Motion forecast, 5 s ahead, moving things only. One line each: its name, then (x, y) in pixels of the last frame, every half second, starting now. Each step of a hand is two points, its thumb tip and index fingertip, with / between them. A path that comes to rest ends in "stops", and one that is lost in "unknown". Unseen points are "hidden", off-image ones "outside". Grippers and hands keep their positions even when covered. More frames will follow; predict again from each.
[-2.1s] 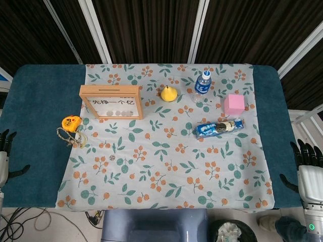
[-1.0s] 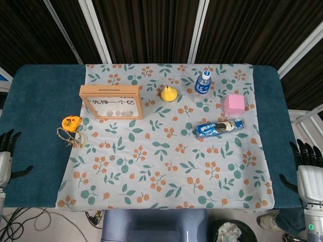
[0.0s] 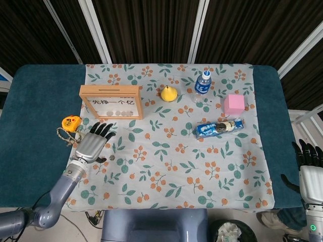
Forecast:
left robot hand: (106, 159)/(115, 134) (111, 160)/(119, 139) (111, 160)/(119, 140) (111, 161)/(118, 141) (111, 160)/(119, 141) (112, 160)/(119, 141) (113, 158)/(117, 145) (113, 158)/(114, 151) (112, 156)/(114, 152) (112, 155)/(114, 152) (112, 151)/(114, 149)

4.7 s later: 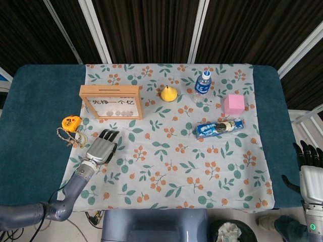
left robot hand: (112, 154)/(114, 152) (112, 150)/(114, 147) (113, 144)/(115, 142) (105, 118)/(107, 115) (99, 87)/(101, 85) (103, 82)/(105, 78) (109, 85)/(111, 80) (113, 87)/(115, 82) (115, 88)/(117, 83) stops

